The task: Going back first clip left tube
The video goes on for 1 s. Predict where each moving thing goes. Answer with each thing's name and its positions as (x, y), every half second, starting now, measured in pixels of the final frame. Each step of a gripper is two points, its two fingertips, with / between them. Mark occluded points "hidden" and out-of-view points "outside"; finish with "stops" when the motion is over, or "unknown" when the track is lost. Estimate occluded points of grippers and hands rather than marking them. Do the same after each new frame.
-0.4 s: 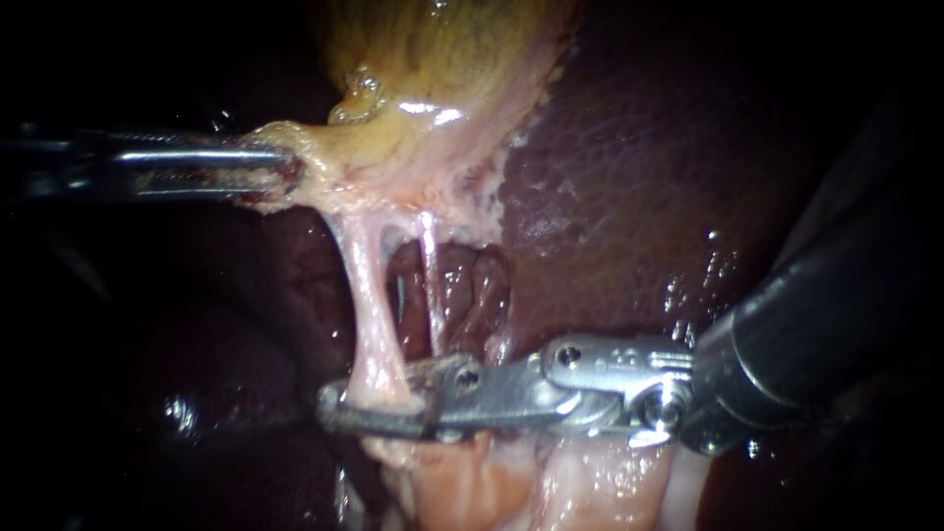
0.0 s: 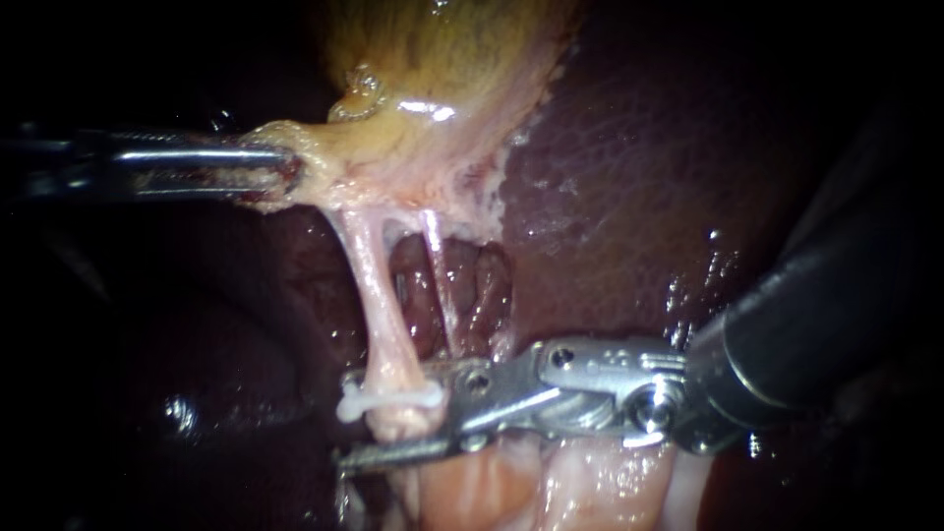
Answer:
white surgical clip: (391, 400) (392, 369) (392, 369)
right gripper: (347, 379)/(336, 462) (406, 283)/(394, 378) (556, 267)/(558, 364)

